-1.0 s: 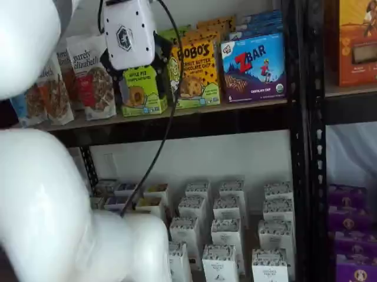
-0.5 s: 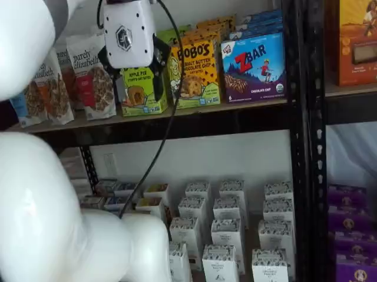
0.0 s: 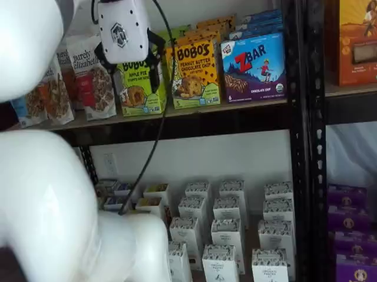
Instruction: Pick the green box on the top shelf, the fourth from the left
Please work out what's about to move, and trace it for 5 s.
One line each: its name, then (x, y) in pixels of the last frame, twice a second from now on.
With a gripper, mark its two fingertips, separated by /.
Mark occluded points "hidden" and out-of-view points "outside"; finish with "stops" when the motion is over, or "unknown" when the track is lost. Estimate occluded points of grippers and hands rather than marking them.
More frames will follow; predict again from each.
white gripper with black fingers: (116, 96)/(154, 92) (115, 89)/(150, 86) (115, 84)/(148, 80) (116, 78)/(148, 73) (113, 70)/(145, 66) (110, 63)/(142, 58) (110, 62)/(142, 57) (111, 63)/(143, 58) (112, 64)/(143, 59) stops

